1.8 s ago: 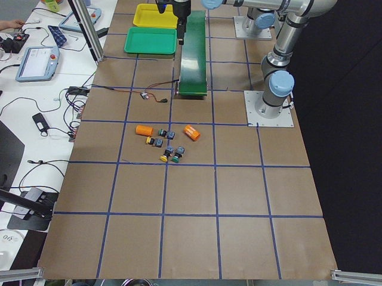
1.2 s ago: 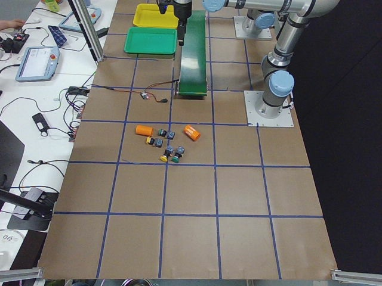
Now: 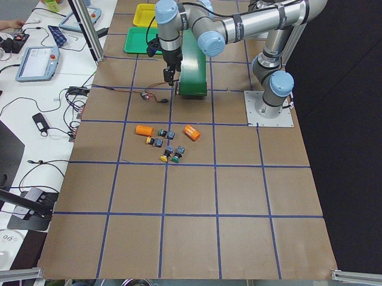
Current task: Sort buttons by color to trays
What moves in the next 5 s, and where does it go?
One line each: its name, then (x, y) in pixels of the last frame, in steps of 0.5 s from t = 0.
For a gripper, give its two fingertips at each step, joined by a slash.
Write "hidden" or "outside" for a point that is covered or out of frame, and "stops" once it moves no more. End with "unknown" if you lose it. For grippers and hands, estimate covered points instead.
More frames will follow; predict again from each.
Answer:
orange cylinder with white print: (192, 132) (192, 132) (192, 132) (192, 132) (191, 130) (190, 126) (189, 122) (189, 98) (192, 85) (194, 74) (195, 72)
robot's left gripper: (172, 85)/(179, 72) (167, 98)/(174, 84) (179, 114)/(187, 100) (184, 132)/(194, 120) (190, 135)/(200, 123) (187, 138)/(196, 129) (185, 126)/(191, 121) (184, 88)/(191, 84) (189, 74)/(196, 72) (184, 75)/(197, 71) (167, 84)/(180, 75)

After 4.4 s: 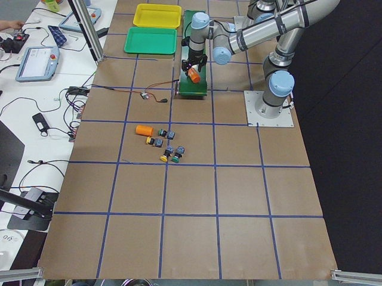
orange cylinder with white print: (194, 75) (195, 72) (195, 70) (194, 68) (194, 67) (195, 65) hidden hidden (195, 58) (195, 57) (195, 55)
green push button: (167, 133) (167, 133) (167, 133) (167, 133) (167, 133) (167, 133) (169, 120) (172, 102) (183, 84) (191, 76) (192, 75)
robot's left gripper: (187, 76)/(198, 72) (172, 78)/(185, 71) (156, 109)/(166, 96) (161, 132)/(169, 118) (167, 137)/(173, 123) (168, 142)/(174, 128) (169, 137)/(171, 131) (174, 115)/(175, 109) (185, 85)/(186, 79) (192, 82)/(192, 74) (171, 90)/(172, 78)

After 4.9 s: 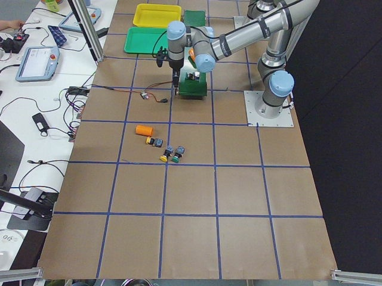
orange cylinder with white print: (195, 55) (195, 53) (195, 51) (195, 49) hidden hidden (195, 44) (195, 43) (195, 41) stops
green push button: (192, 76) (192, 74) (192, 72) (192, 70) (193, 68) (193, 66) (193, 64) (193, 62) (193, 60) stops
plain orange cylinder: (144, 130) (145, 128) (147, 127) (148, 125) (164, 89) (178, 81) (191, 77) (192, 75) (192, 73) (192, 71) (192, 69)
yellow push button: (155, 142) (155, 142) (155, 142) (155, 142) (155, 142) (155, 142) (155, 142) (155, 142) (155, 142) (155, 142) (159, 132)
robot's left gripper: (175, 88)/(176, 75) (148, 116)/(152, 103) (142, 134)/(147, 120) (149, 129)/(151, 122) (164, 94)/(165, 87) (188, 79)/(188, 73) (191, 81)/(191, 73) (171, 86)/(172, 75) (151, 123)/(155, 110) (151, 146)/(157, 132) (156, 146)/(159, 138)

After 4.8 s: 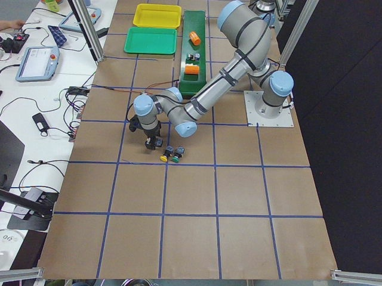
orange cylinder with white print: (195, 38) hidden hidden hidden hidden hidden hidden hidden (195, 26) stops
green push button: (193, 57) hidden hidden hidden hidden hidden hidden hidden (193, 43) (193, 42) (193, 40)
plain orange cylinder: (192, 70) (192, 68) (192, 66) (192, 64) (192, 62) (192, 60) (192, 58) (192, 56) (192, 55) (192, 53) (192, 51)
yellow push button: (155, 142) (165, 119) (175, 97) (185, 74) (187, 75) (188, 77) (188, 75) (188, 73) (188, 71) (188, 69) (188, 67)
yellow push button: (167, 154) (167, 154) (167, 154) (167, 154) (167, 154) (167, 154) (167, 154) (167, 154) (167, 153) (167, 148) (167, 142)
robot's left gripper: (154, 148)/(159, 135) (158, 132)/(160, 125) (171, 86)/(172, 80) (188, 79)/(188, 73) (187, 84)/(188, 75) (173, 96)/(174, 84) (159, 135)/(165, 120) (158, 153)/(167, 139) (159, 158)/(168, 145) (162, 159)/(171, 146) (165, 159)/(173, 147)
robot's right gripper: outside outside outside outside outside outside outside (188, 8)/outside (190, 20)/(191, 10) (195, 27)/(195, 19) (199, 31)/(197, 24)

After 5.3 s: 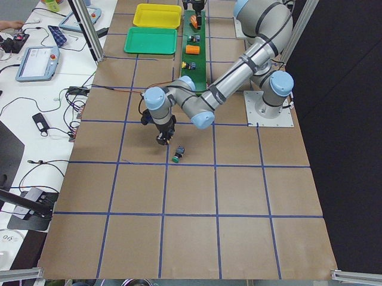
orange cylinder with white print: (195, 22) (195, 20) (195, 19) (195, 17) hidden hidden hidden hidden (195, 10) (194, 9) (192, 7)
green push button: (193, 39) hidden hidden hidden hidden hidden (193, 29) (179, 33) (165, 38) (158, 40) (158, 40)
plain orange cylinder: (192, 50) (192, 48) (192, 47) (192, 45) (192, 44) (193, 42) (193, 40) (193, 38) (193, 37) hidden hidden
yellow push button: (189, 66) (189, 64) (189, 62) (189, 60) (189, 58) (189, 56) (189, 54) (189, 53) (189, 51) hidden hidden
yellow push button: (167, 138) (173, 118) (180, 98) (187, 78) (187, 76) (187, 74) (187, 72) (187, 70) (187, 68) hidden hidden
green push button: (178, 154) (178, 154) (178, 154) (178, 154) (178, 154) (178, 154) (178, 154) (177, 148) (176, 142) (178, 128) (182, 104)
robot's left gripper: (167, 144)/(173, 132) (176, 97)/(178, 86) (187, 84)/(187, 75) (187, 83)/(186, 71) (179, 102)/(180, 89) (176, 140)/(181, 125) (175, 158)/(183, 144) (176, 161)/(184, 147) (176, 158)/(183, 146) (176, 122)/(180, 110) (187, 85)/(187, 75)
robot's right gripper: (198, 31)/(197, 24) (198, 32)/(197, 24) (198, 33)/(197, 25) (198, 33)/(197, 26) (198, 35)/(197, 27) (199, 36)/(198, 30) (197, 35)/(196, 31) (185, 30)/(185, 26) (164, 34)/(164, 30) (162, 36)/(162, 28) (166, 29)/(166, 21)

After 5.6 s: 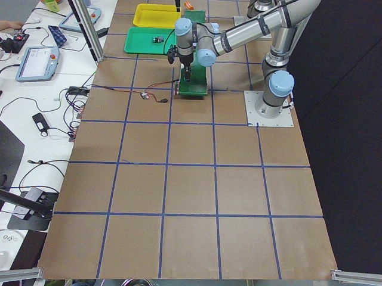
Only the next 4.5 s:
plain orange cylinder: hidden hidden (193, 27) (193, 26) (193, 25) (193, 23) (193, 21) (193, 20) stops
yellow push button: hidden hidden (190, 41) (190, 39) (190, 37) (190, 35) (190, 34) (190, 32) (190, 30) (190, 28)
yellow push button: hidden hidden (188, 57) (188, 55) (188, 53) (188, 52) (188, 50) (189, 48) (189, 46) (189, 44)
green push button: (187, 76) (188, 75) (188, 74) (188, 72) (188, 70) (188, 68) (188, 66) (189, 63) (189, 61) (189, 60)
robot's left gripper: (189, 81)/(189, 71) (178, 75)/(179, 64) (179, 58)/(181, 46) (181, 52)/(183, 39) (183, 47)/(185, 35) stops
robot's right gripper: (178, 14)/(178, 6) (189, 23)/(189, 16) (190, 26)/(190, 18) (191, 27)/(190, 19) (191, 27)/(190, 19) (191, 27)/(190, 20) (193, 30)/(192, 22) (193, 34)/(193, 27) (194, 36)/(193, 29) (193, 35)/(193, 31)

